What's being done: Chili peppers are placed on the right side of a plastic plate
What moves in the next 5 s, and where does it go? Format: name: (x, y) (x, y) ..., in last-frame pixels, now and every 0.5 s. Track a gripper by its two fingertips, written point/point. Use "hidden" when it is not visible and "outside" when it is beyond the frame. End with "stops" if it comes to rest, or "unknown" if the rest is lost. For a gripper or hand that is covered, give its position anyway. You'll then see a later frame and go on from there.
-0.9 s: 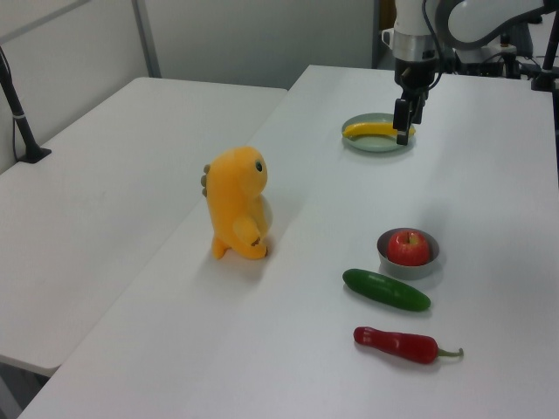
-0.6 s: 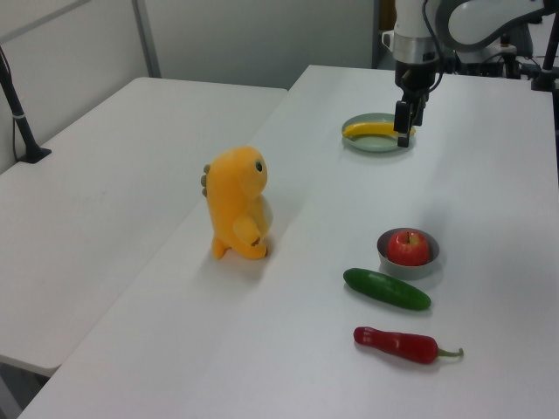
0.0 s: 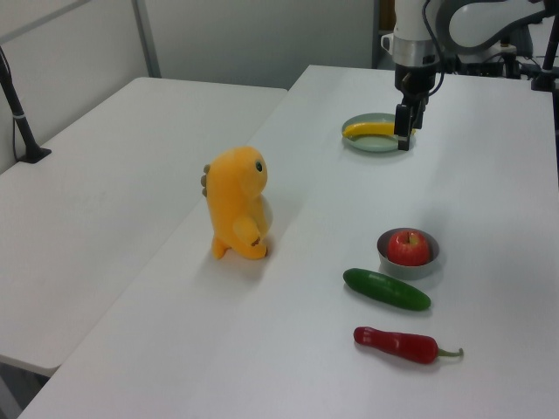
red chili pepper: (402, 346) (402, 346) (402, 346) (402, 346) (402, 346) (402, 346) (400, 345) (370, 299) (347, 240) (354, 195) (373, 143)
gripper: (416, 130)/(404, 149) (410, 151)/(395, 172) (398, 191)/(379, 214) (414, 267)/(399, 299) (412, 310)/(397, 347) (406, 325)/(393, 363) (399, 345)/(394, 361) (381, 323)/(375, 337) (343, 234)/(333, 243) (354, 197)/(347, 206) (372, 144)/(367, 153)

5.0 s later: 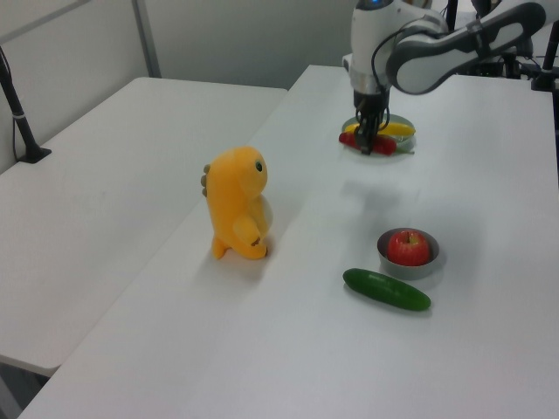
red chili pepper: (372, 144) (386, 108) (398, 99) (401, 98) (394, 103) (391, 108) stops
gripper: (371, 146)/(366, 156) (386, 108)/(382, 116) (400, 97)/(396, 105) (402, 99)/(398, 107) (395, 103)/(391, 112) (393, 96)/(385, 115) (392, 88)/(383, 106) (391, 64)/(381, 81) (393, 73)/(380, 90) (389, 89)/(374, 108) (396, 100)/(385, 120)

